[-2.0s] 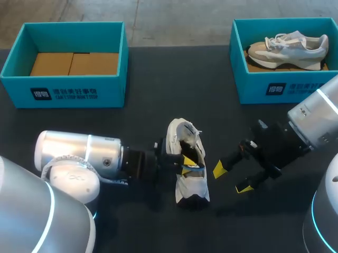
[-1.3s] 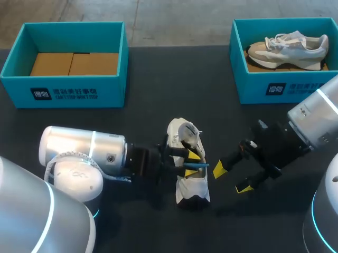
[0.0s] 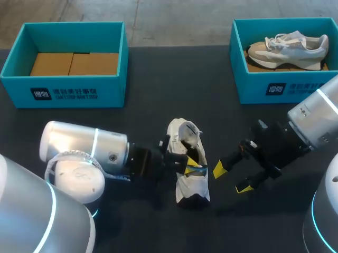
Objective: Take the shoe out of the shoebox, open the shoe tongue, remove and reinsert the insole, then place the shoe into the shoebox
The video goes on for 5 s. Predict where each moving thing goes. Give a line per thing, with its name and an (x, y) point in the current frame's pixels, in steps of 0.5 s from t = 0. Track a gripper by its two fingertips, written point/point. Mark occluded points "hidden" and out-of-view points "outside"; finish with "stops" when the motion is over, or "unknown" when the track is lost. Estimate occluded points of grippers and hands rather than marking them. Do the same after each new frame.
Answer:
robot's left gripper: (197, 166)/(196, 167) (200, 161)/(198, 169) (195, 163)/(193, 170) (193, 169)/(192, 170) (191, 167)/(191, 169) (195, 165)/(194, 169) (192, 166)/(191, 170) (191, 169)/(190, 170) (195, 167)/(193, 172) (192, 165)/(189, 171) (183, 160)/(180, 166)

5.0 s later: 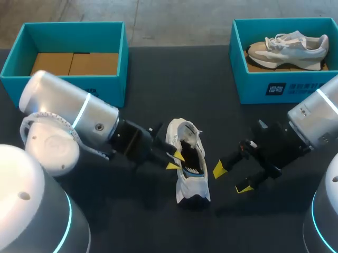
robot's left gripper: (183, 160)/(180, 166) (181, 160)/(180, 161) (186, 162)/(185, 162) (188, 161)/(188, 161) (188, 160)/(187, 160) (189, 164)/(189, 164) (189, 171)/(188, 171) (187, 175)/(187, 175) (188, 183)/(187, 183) (190, 185)/(189, 185) (193, 175)/(193, 175)
robot's right gripper: (215, 177)/(236, 190) (216, 177)/(236, 189) (233, 166)/(252, 178) (248, 158)/(267, 170) (248, 158)/(266, 170) (254, 156)/(272, 169) stops

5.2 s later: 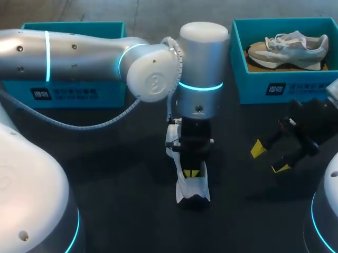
robot's left gripper: (190, 177)/(190, 176) (191, 184)/(191, 184) (195, 186)/(194, 186) (194, 178)/(193, 178) (192, 181)/(192, 181) (195, 173)/(195, 173) (194, 165)/(194, 165) (192, 164)/(191, 164) (197, 162)/(186, 162) (195, 159)/(183, 160) (197, 158)/(178, 160)

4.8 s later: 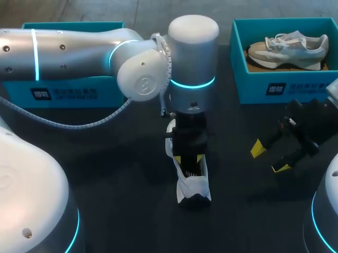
robot's left gripper: (195, 159)/(181, 160) (201, 156)/(172, 158) (200, 148)/(172, 151) (198, 138)/(172, 143) (198, 129)/(171, 134) (193, 115)/(175, 119) (192, 116)/(181, 118) (192, 120)/(184, 122) (192, 129)/(185, 130) (189, 143)/(182, 143) (191, 146)/(185, 147)

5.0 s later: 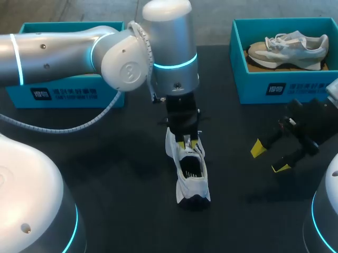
robot's left gripper: (191, 146)/(185, 147) (189, 154)/(183, 154) (193, 149)/(187, 149) (194, 139)/(180, 143) (201, 138)/(171, 149) (201, 137)/(174, 153) (192, 143)/(177, 166) (182, 150)/(179, 175) (187, 152)/(185, 177) (188, 162)/(185, 188) (189, 170)/(187, 196)

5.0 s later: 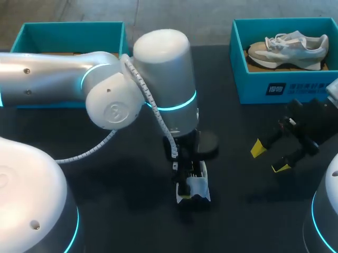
white sneaker: (187, 162) (187, 162) (187, 162) (187, 162) (187, 162) (187, 160) (185, 150) (183, 141) (172, 124) (163, 106) (156, 89)
robot's left gripper: (189, 170)/(187, 196) (195, 177)/(194, 202) (196, 181)/(195, 206) (196, 187)/(197, 213) (194, 191)/(196, 207) (194, 197)/(195, 201) (194, 194)/(194, 198) (189, 177)/(189, 181) (173, 161)/(172, 164) (158, 140)/(157, 143) (149, 116)/(148, 119)

